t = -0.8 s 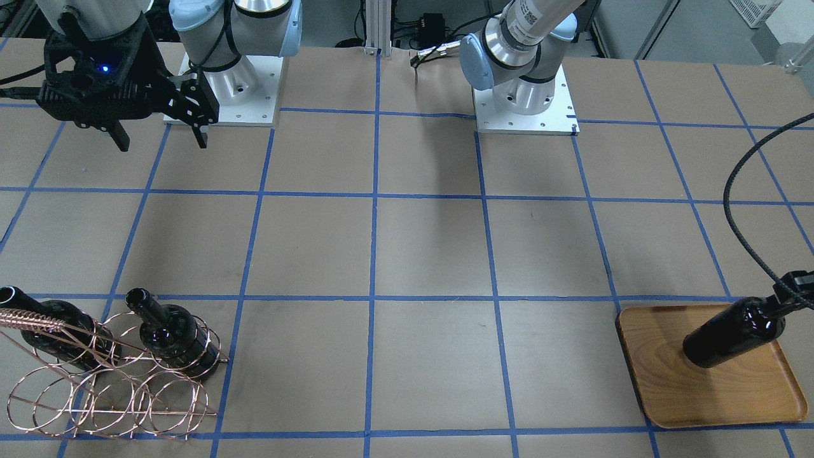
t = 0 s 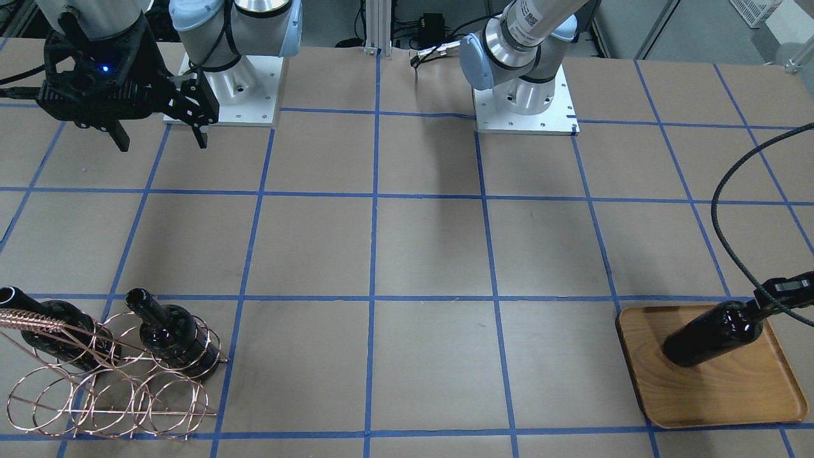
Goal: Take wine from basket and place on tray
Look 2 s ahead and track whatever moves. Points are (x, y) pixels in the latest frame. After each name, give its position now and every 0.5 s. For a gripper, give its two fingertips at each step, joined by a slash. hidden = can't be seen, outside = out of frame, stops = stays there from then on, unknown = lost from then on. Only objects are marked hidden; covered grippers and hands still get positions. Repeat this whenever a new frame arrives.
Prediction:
robot's left gripper: (767, 310)/(749, 311) (792, 299)/(749, 301) (790, 252)/(726, 248) (640, 193)/(572, 185) (579, 160)/(512, 148)

